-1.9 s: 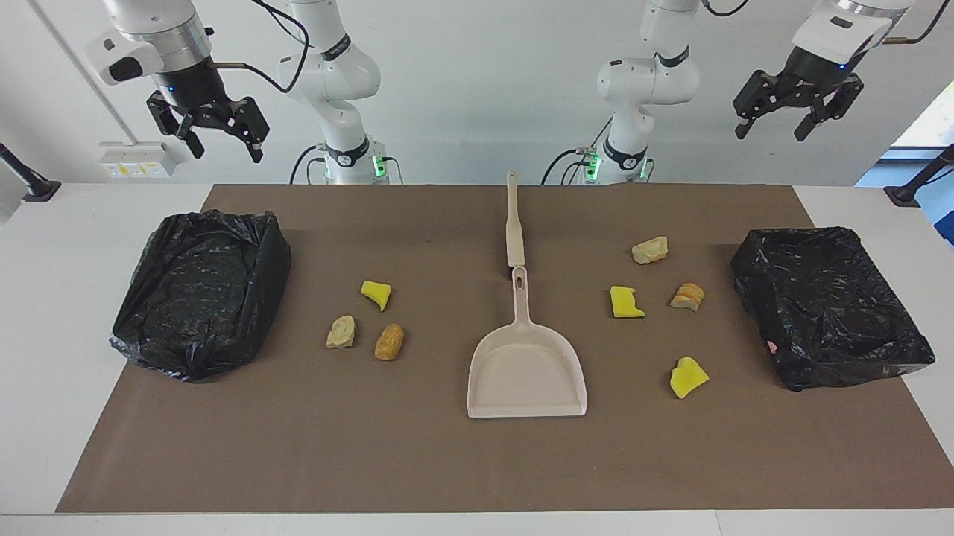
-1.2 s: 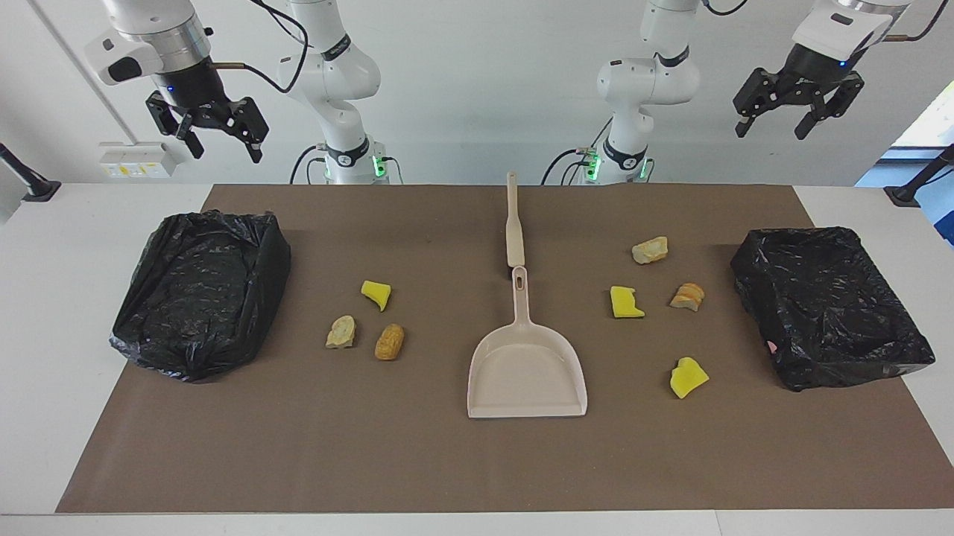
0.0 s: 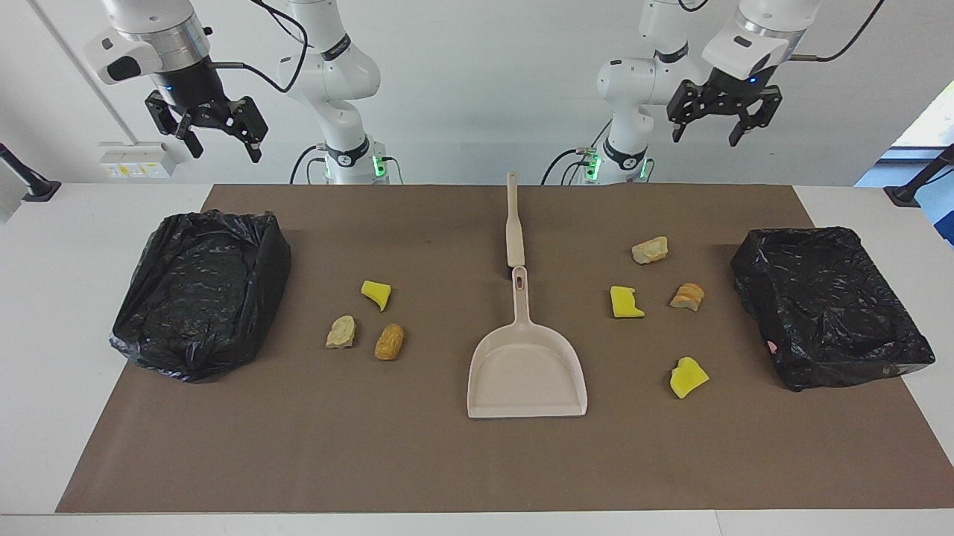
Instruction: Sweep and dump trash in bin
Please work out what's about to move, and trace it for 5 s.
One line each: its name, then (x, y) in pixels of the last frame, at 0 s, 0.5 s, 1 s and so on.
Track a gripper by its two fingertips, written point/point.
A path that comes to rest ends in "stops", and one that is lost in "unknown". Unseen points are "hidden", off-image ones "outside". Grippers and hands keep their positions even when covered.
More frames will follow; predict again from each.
robot's left gripper: (679, 138)/(732, 142) (600, 162)/(646, 166) (545, 178)/(586, 184) (542, 183)/(583, 188) (629, 167)/(679, 172) (660, 156)/(715, 159) (601, 172)/(650, 179) (530, 189)/(570, 195) (502, 197)/(537, 204) (499, 196)/(530, 201) (510, 200)/(520, 201)
robot's right gripper: (202, 155)/(256, 159) (202, 155)/(256, 159) (204, 155)/(258, 159) (206, 156)/(259, 161) (206, 156)/(260, 161) (206, 156)/(260, 160) (206, 156)/(260, 160) (206, 156)/(260, 160) (220, 157)/(274, 160) stops

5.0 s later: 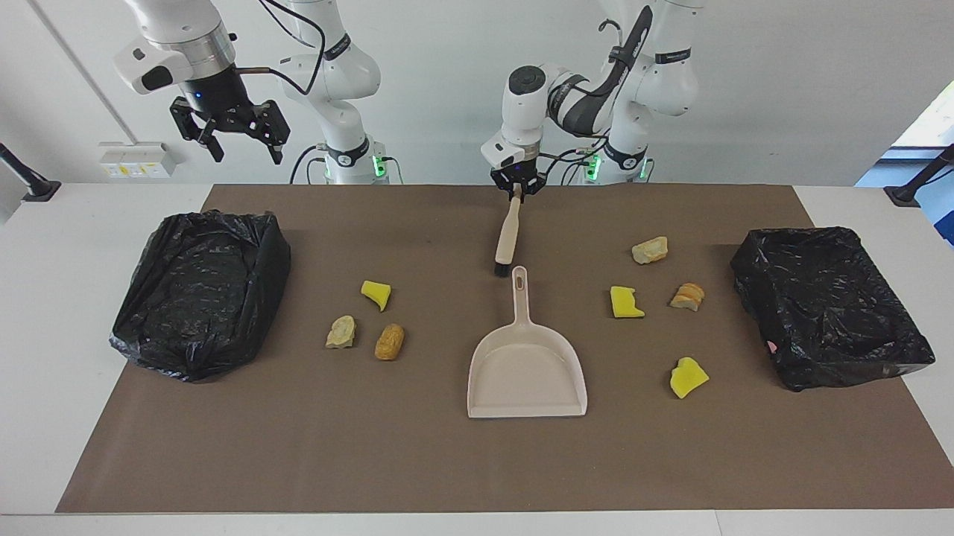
beige hand brush: (508, 232) (555, 232) (640, 277) (701, 342) (730, 376) (732, 390) (697, 362) (662, 310) (689, 273) (708, 257) (675, 270)
beige dustpan: (526, 362) (526, 362) (526, 362) (526, 362) (526, 362) (525, 362) (524, 360) (524, 345) (506, 305) (507, 274) (510, 272)
yellow sponge piece: (626, 302) (626, 302) (626, 302) (626, 302) (626, 302) (626, 302) (626, 302) (607, 291) (601, 289) (599, 288) (592, 286)
yellow sponge piece: (687, 377) (687, 377) (687, 377) (687, 377) (687, 377) (687, 377) (670, 353) (636, 311) (632, 304) (630, 303) (619, 302)
orange striped croissant piece: (687, 296) (687, 296) (687, 296) (687, 296) (687, 296) (687, 296) (687, 296) (687, 296) (687, 296) (682, 297) (655, 303)
robot's left gripper: (510, 200)/(520, 202) (544, 194)/(554, 194) (634, 231)/(646, 231) (701, 294)/(714, 297) (733, 325)/(747, 329) (748, 341)/(762, 345) (725, 329)/(737, 336) (680, 271)/(690, 278) (699, 227)/(712, 230) (690, 220)/(701, 216) (673, 239)/(683, 236)
robot's right gripper: (223, 158)/(277, 161) (256, 186)/(310, 188) (341, 257)/(391, 261) (454, 298)/(498, 301) (496, 299)/(538, 300) (506, 300)/(538, 299) (513, 303)/(527, 303) (500, 286)/(513, 284) (454, 259)/(464, 251) (450, 253)/(455, 242) (460, 255)/(462, 245)

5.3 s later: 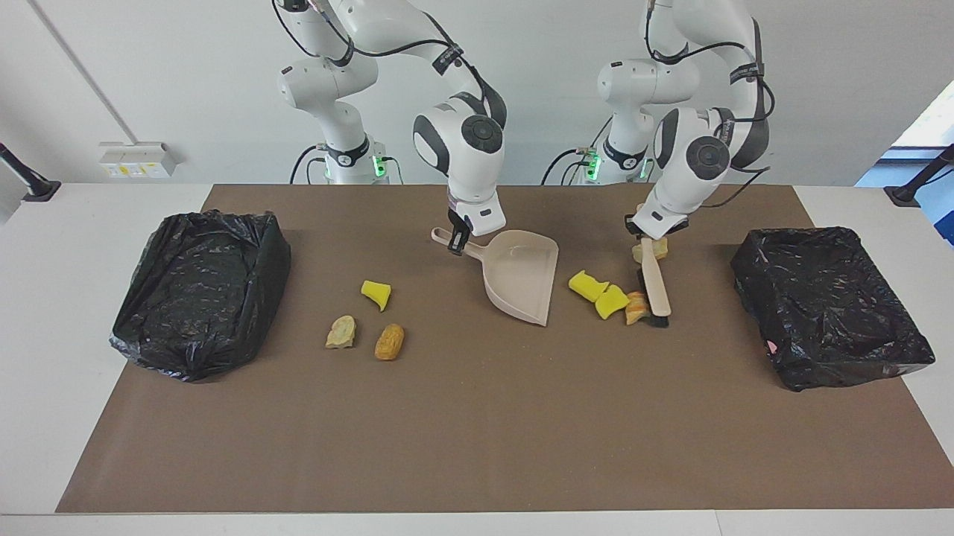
beige hand brush: (653, 278) (580, 260) (592, 234) (652, 214) (677, 217) (638, 241) (583, 256) (553, 249) (543, 239) (558, 225) (564, 215)
beige dustpan: (511, 271) (510, 271) (510, 269) (510, 263) (510, 258) (507, 259) (503, 261) (503, 262) (500, 264) (495, 270) (487, 272)
yellow sponge piece: (587, 284) (533, 261) (517, 252) (515, 246) (513, 240) (511, 241) (511, 241) (513, 238) (513, 239) (509, 243) (504, 247)
yellow sponge piece: (611, 301) (530, 281) (503, 271) (504, 266) (505, 262) (502, 263) (498, 259) (495, 250) (491, 245) (485, 246) (478, 246)
orange striped croissant piece: (637, 307) (554, 291) (525, 283) (528, 276) (529, 270) (527, 271) (518, 272) (505, 270) (493, 271) (483, 273) (471, 274)
pale bread chunk: (650, 250) (650, 250) (650, 250) (650, 250) (650, 250) (617, 264) (562, 280) (532, 276) (513, 274) (506, 275) (498, 277)
robot's left gripper: (641, 238)/(651, 237) (573, 220)/(583, 223) (572, 190)/(582, 190) (635, 177)/(644, 173) (644, 191)/(653, 186) (613, 216)/(623, 214) (556, 221)/(566, 221) (534, 209)/(544, 210) (540, 195)/(551, 196) (553, 181)/(563, 180) (541, 176)/(551, 175)
robot's right gripper: (458, 254)/(462, 244) (455, 253)/(459, 243) (454, 253)/(459, 243) (457, 252)/(460, 241) (456, 253)/(457, 242) (452, 253)/(455, 242) (449, 252)/(452, 241) (449, 251)/(452, 241) (449, 251)/(452, 241) (446, 252)/(449, 241) (416, 251)/(422, 240)

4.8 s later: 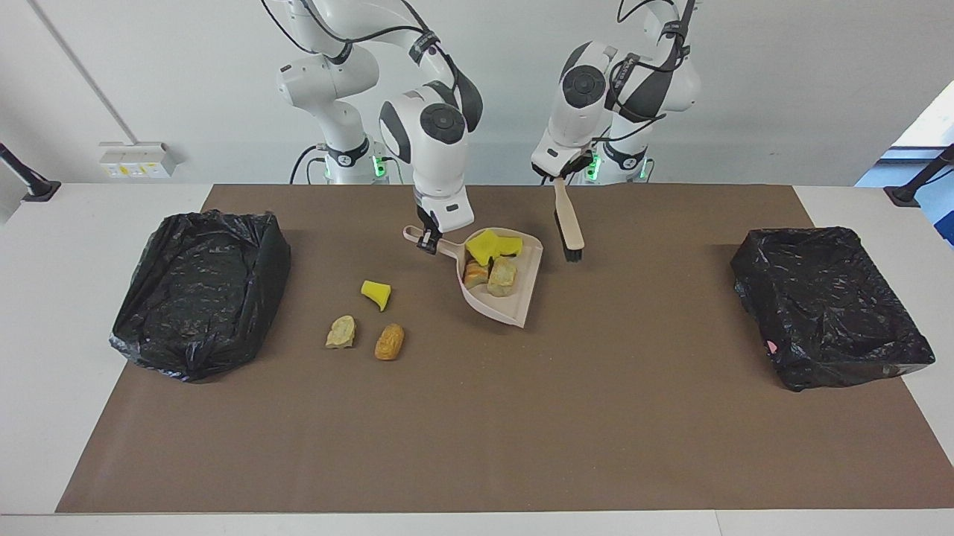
beige hand brush: (566, 217) (547, 209) (508, 198) (504, 198) (496, 198) stops
beige dustpan: (492, 272) (431, 272) (303, 269) (208, 263) (119, 244) (124, 249) (118, 249) (112, 233) (129, 219) (214, 245) (357, 296)
yellow sponge piece: (507, 246) (455, 244) (341, 238) (248, 234) (167, 222) (192, 235) (219, 251) (220, 249) (218, 250) hidden (218, 250)
yellow sponge piece: (481, 247) (424, 242) (301, 232) (207, 228) (124, 212) (154, 228) (189, 248) (192, 249) (188, 251) hidden (188, 252)
orange striped croissant piece: (477, 274) (412, 271) (278, 265) (184, 259) (94, 240) (142, 262) (216, 298) (225, 302) (225, 302) hidden (225, 302)
pale bread chunk: (502, 275) (439, 276) (307, 274) (211, 269) (129, 253) (159, 269) (194, 283) (199, 281) (201, 281) hidden (201, 281)
robot's left gripper: (551, 179)/(561, 178) (520, 169)/(530, 169) (498, 166)/(507, 165) (492, 169)/(501, 168) (485, 174)/(497, 173) (490, 191)/(524, 187) (551, 211)/(595, 209) (662, 168)/(717, 168) (687, 178)/(745, 180) (707, 169)/(764, 168) (719, 168)/(773, 167)
robot's right gripper: (432, 252)/(437, 242) (373, 243)/(382, 232) (248, 225)/(260, 214) (119, 214)/(134, 203) (42, 190)/(59, 180) (49, 197)/(65, 187) (36, 196)/(52, 186) outside/(12, 150) (38, 155)/(56, 147) (192, 194)/(209, 187) (360, 240)/(376, 237)

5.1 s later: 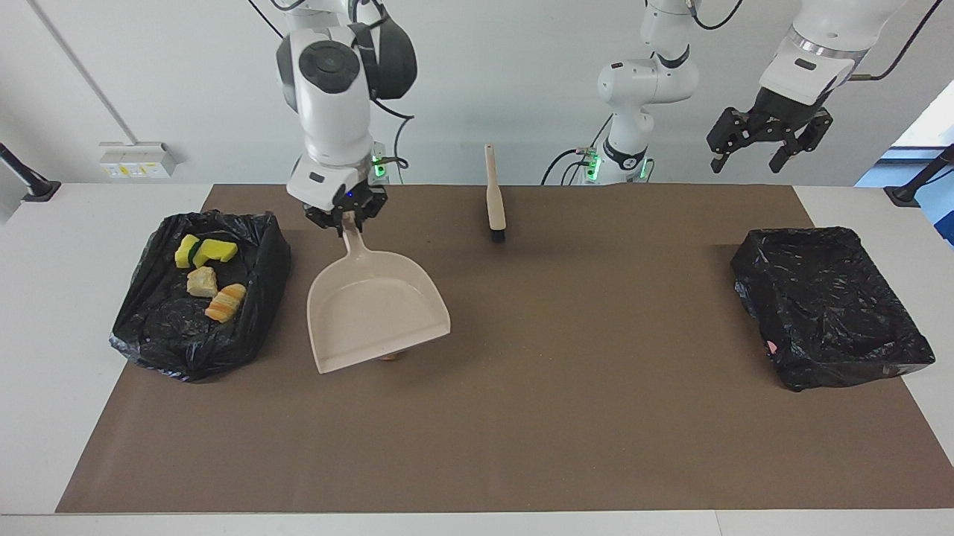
beige dustpan: (374, 302) (458, 334) (517, 348) stops
robot's left gripper: (719, 168)/(773, 167) (727, 167)/(782, 167) (726, 167)/(781, 168) (726, 167)/(781, 167) (724, 171)/(779, 172) (652, 210)/(707, 218) (570, 253)/(619, 262) (509, 272)/(551, 279) (495, 285)/(535, 290) (497, 290)/(524, 293) (514, 290)/(528, 292)
robot's right gripper: (375, 245)/(391, 243) (494, 276)/(508, 276) (508, 287)/(522, 287) (501, 288)/(518, 287) (472, 246)/(514, 243) (473, 181)/(513, 176) (481, 162)/(516, 159) (480, 165)/(512, 164) (480, 164)/(508, 163) (491, 168)/(501, 167) (482, 155)/(491, 155)

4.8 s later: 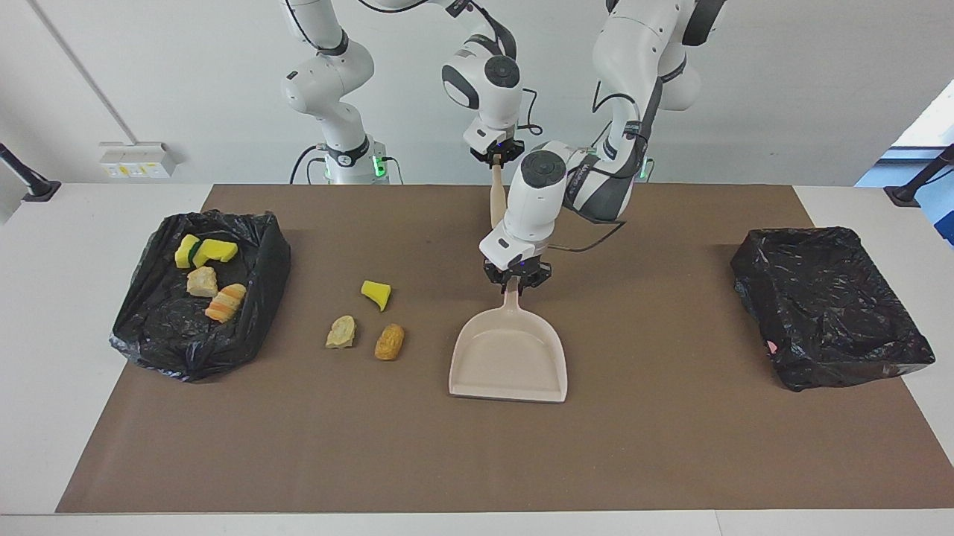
beige hand brush: (496, 198) (471, 182) (400, 205) (353, 284) (351, 310) (370, 325) (429, 308) (436, 286) (371, 275) (374, 279) (398, 275)
beige dustpan: (508, 348) (517, 341) (535, 313) (534, 304) (526, 298) (520, 292) (518, 289) (517, 286) (517, 283) stops
pale bread chunk: (341, 332) (341, 332) (341, 332) (342, 332) (346, 331) (367, 325) (428, 306) (481, 287) (492, 279) stops
golden brown bread roll: (389, 341) (389, 341) (389, 341) (389, 341) (389, 341) (403, 337) (452, 324) (496, 315) (501, 311) stops
small yellow sponge wedge: (377, 293) (377, 293) (377, 293) (377, 293) (377, 293) (378, 293) (380, 292) (380, 292) (380, 292) (398, 286) (419, 280)
robot's left gripper: (504, 291)/(518, 293) (547, 277)/(561, 282) (583, 270)/(591, 281) (582, 269)/(589, 280) (576, 267)/(583, 278) (565, 261)/(570, 272) (565, 260)/(570, 271) stops
robot's right gripper: (491, 166)/(501, 166) (454, 143)/(464, 143) (388, 158)/(399, 159) (331, 238)/(343, 237) (317, 283)/(329, 283) (370, 274)/(382, 273) (441, 251)/(451, 249) (446, 230)/(456, 226) (356, 228)/(368, 226) (348, 238)/(359, 237) (423, 231)/(433, 228)

